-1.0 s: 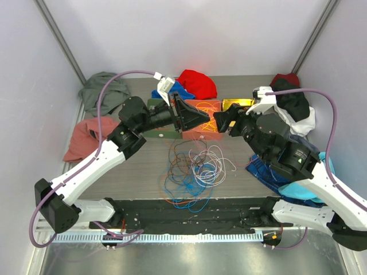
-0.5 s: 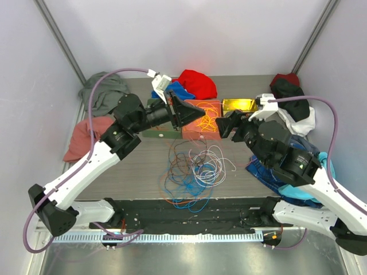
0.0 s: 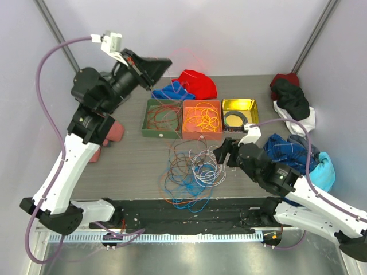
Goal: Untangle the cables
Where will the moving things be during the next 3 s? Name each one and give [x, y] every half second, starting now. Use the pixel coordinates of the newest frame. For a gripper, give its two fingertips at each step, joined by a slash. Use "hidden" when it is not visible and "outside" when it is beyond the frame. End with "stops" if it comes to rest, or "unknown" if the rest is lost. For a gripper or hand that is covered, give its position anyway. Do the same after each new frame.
thin pinkish-red cable: [178, 92] [168, 55] [166, 72] [166, 93] [165, 112] [164, 117] [163, 117]
robot's left gripper: [171, 60]/[171, 60] [159, 23]/[160, 23] [163, 50]/[163, 50] [163, 87]/[163, 87] [158, 104]/[158, 104] [150, 110]/[157, 107] [137, 95]/[156, 90]
robot's right gripper: [215, 151]/[230, 151] [216, 158]/[230, 158] [213, 159]/[227, 159] stops

